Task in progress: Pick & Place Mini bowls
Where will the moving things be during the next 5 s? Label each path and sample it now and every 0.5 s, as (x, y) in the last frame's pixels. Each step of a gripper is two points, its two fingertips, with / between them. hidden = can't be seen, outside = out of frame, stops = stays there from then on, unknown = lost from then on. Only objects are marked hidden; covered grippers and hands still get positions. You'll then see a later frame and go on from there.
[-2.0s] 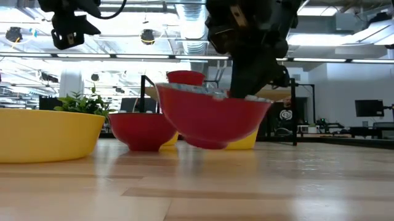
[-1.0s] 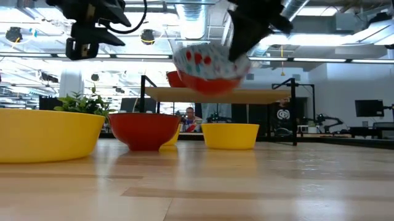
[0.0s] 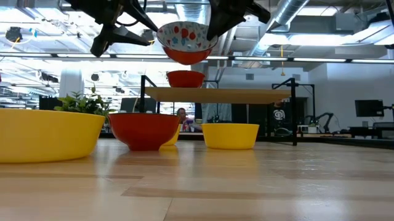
red bowl with patterned interior: (187, 43) (188, 51) (183, 46) (179, 42) (174, 38) (172, 39) (169, 38) (167, 36) (165, 37) (167, 27) (180, 18)
robot's left gripper: (152, 43)/(158, 30) (154, 39)/(160, 25) (156, 44)/(162, 33) (154, 48)/(161, 36) (155, 48)/(161, 37) (156, 47)/(157, 45) (157, 49)/(157, 49) (156, 50)/(156, 49) (153, 54)/(153, 53) (157, 45)/(157, 44) (167, 32)/(167, 32)
robot's right gripper: (210, 42)/(210, 42) (210, 47)/(210, 47) (201, 42)/(201, 42) (201, 42)/(201, 42) (195, 30)/(195, 30) (189, 24)/(189, 24) (184, 18)/(186, 19) (181, 10)/(189, 15) (211, 21)/(215, 22) (238, 10)/(241, 10) (257, 0)/(258, 3)

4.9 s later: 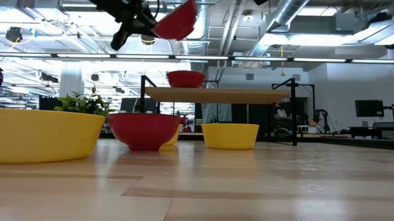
red bowl with patterned interior: (176, 20) (195, 9) (202, 18) (195, 41) (190, 54) (187, 56) (186, 66) (185, 68) (184, 69) stops
robot's left gripper: (165, 36)/(165, 35) (185, 21)/(185, 20) (191, 27)/(191, 27) (184, 48)/(184, 48) (178, 61)/(178, 61) (174, 64)/(175, 63) (172, 73)/(173, 72) (172, 73)/(172, 73) (171, 74)/(171, 73) (169, 74)/(169, 74) (168, 76)/(168, 76)
robot's right gripper: (255, 3)/(257, 5) outside/(278, 1) outside/(299, 3) outside/(310, 5) (307, 13)/(306, 18) outside/(317, 1) stops

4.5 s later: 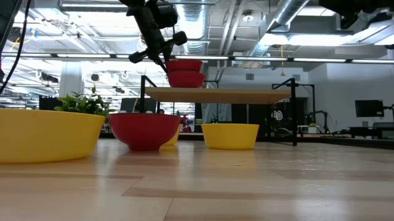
red bowl with patterned interior: (183, 69) (184, 71) (185, 72) (185, 73) (186, 73) (188, 75) stops
robot's left gripper: (169, 74)/(169, 74) (168, 76)/(168, 76) (169, 76)/(170, 76) (170, 76)/(172, 75) (171, 76)/(173, 74) (171, 76)/(176, 73) (170, 71)/(175, 68) (172, 59)/(176, 55) (173, 36)/(180, 31) (146, 38)/(154, 34) (110, 72)/(118, 70)

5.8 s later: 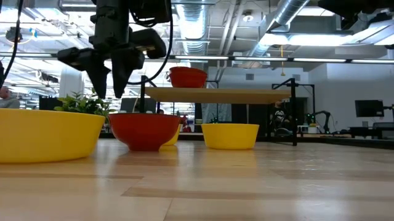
red bowl: (145, 131) (145, 131) (145, 131) (145, 131) (145, 131) (145, 131) (148, 131) (150, 103) (152, 68) (158, 33) (179, 7)
robot's left gripper: (101, 99)/(115, 97) (103, 111)/(121, 108) (103, 121)/(121, 117) (104, 121)/(123, 117) (109, 123)/(127, 119) (104, 131)/(122, 127) (112, 130)/(117, 129) (114, 128)/(116, 128) (124, 91)/(125, 91) (136, 50)/(136, 50) (166, 20)/(166, 20)

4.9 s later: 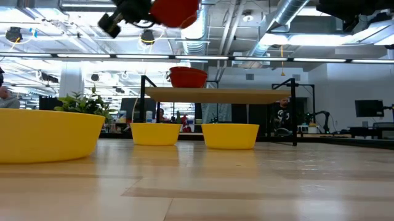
red bowl: (175, 7) (193, 9) (194, 14) (192, 30) (191, 42) (193, 47) (188, 53) (188, 60) (187, 64) (188, 66) (188, 68)
robot's left gripper: (161, 23)/(161, 23) (181, 23)/(181, 23) (184, 27)/(184, 27) (174, 42)/(175, 41) (184, 38)/(184, 38) (181, 54)/(182, 54) (174, 58)/(174, 58) (171, 63)/(171, 63) (173, 67)/(173, 66) (173, 71)/(174, 70) (172, 71)/(173, 71)
robot's right gripper: (319, 2)/(316, 8) (319, 5)/(316, 10) (319, 5)/(316, 10) (318, 9)/(316, 14) (318, 12)/(316, 17) (318, 15)/(316, 20) (317, 17)/(316, 21) stops

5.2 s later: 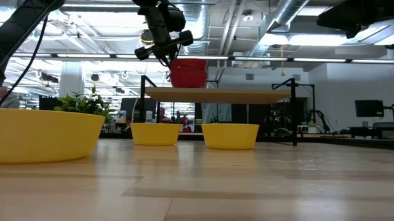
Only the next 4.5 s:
robot's left gripper: (172, 71)/(173, 71) (172, 71)/(173, 70) (172, 71)/(174, 70) (171, 70)/(175, 69) (172, 70)/(175, 69) (173, 71)/(176, 69) (173, 71)/(177, 69) (172, 67)/(179, 63) (174, 52)/(183, 47) (180, 66)/(188, 61)

